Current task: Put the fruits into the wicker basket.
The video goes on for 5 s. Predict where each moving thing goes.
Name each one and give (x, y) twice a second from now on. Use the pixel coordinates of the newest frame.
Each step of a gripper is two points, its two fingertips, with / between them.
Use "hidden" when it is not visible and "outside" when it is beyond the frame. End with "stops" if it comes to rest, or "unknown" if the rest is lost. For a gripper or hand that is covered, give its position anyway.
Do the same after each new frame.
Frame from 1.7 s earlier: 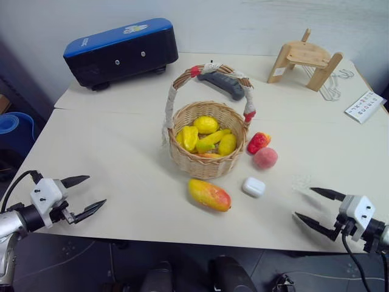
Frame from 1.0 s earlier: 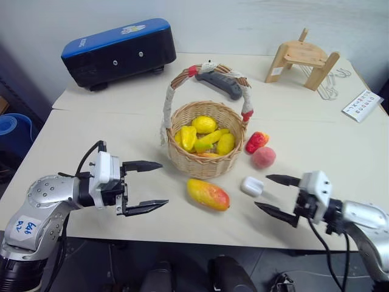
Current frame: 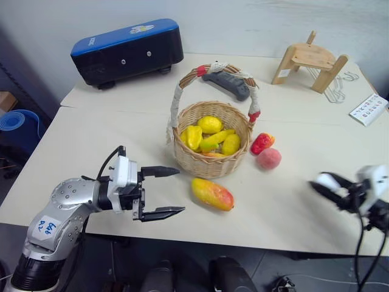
white earbud case: (328, 182) (341, 182) (354, 182) (362, 181) hidden hidden (359, 180) (352, 176) (358, 179) hidden hidden
yellow-red mango: (213, 195) (213, 195) (213, 195) (214, 187) (216, 149) (214, 121) (204, 129) (206, 130) (210, 129) (210, 129) (216, 128)
pink peach: (269, 158) (270, 158) (271, 158) (270, 158) (266, 157) (263, 157) hidden (264, 156) (268, 158) (265, 140) (241, 135)
left gripper: (180, 172)/(185, 208) (168, 175)/(173, 211) (157, 179)/(160, 213) (152, 177)/(155, 210) (150, 160)/(158, 191) (149, 147)/(162, 176) (153, 147)/(164, 178) (159, 150)/(166, 182) (162, 149)/(170, 181) (157, 143)/(167, 174) (153, 135)/(166, 164)
right gripper: (320, 173)/(309, 182) (284, 175)/(274, 190) (249, 177)/(239, 198) (221, 175)/(211, 200) (225, 145)/(210, 165) (229, 122)/(210, 141) (267, 152)/(250, 173) (334, 185)/(311, 201) (290, 161)/(275, 173) (271, 128)/(254, 145) (259, 108)/(241, 130)

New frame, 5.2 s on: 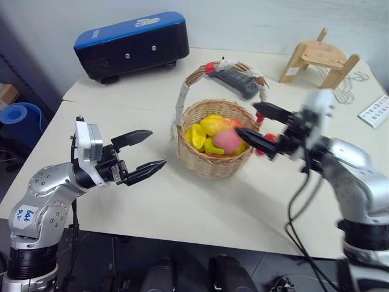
yellow-red mango: (221, 127) (216, 127) (215, 127) (220, 126) (222, 126) (219, 126) (221, 126) (219, 126) (229, 131) (258, 138) (294, 138)
pink peach: (227, 141) (226, 143) (229, 145) (233, 145) (234, 145) (232, 144) (234, 145) (232, 144) (238, 151) (260, 157) (288, 152)
small red-orange fruit: (266, 144) (261, 142) (261, 141) (270, 142) (289, 144) (265, 143) (214, 137) (191, 138) (197, 140) (223, 139) (260, 129)
wicker basket: (218, 129) (211, 129) (211, 128) (216, 128) (217, 128) (215, 128) (217, 128) (215, 127) (221, 131) (250, 135) (286, 131)
left gripper: (153, 132)/(167, 161) (157, 138)/(168, 168) (161, 144)/(170, 173) (162, 146)/(172, 175) (162, 147)/(172, 176) (160, 146)/(171, 174) (158, 142)/(170, 169) (158, 134)/(172, 162) (159, 131)/(174, 159) (164, 134)/(177, 162) (163, 140)/(173, 167)
right gripper: (252, 105)/(235, 128) (292, 123)/(272, 144) (297, 131)/(278, 146) (272, 132)/(258, 141) (292, 134)/(278, 143) (288, 133)/(275, 147) (269, 133)/(258, 150) (249, 116)/(240, 135) (240, 115)/(236, 125) (271, 119)/(266, 125) (318, 125)/(302, 136)

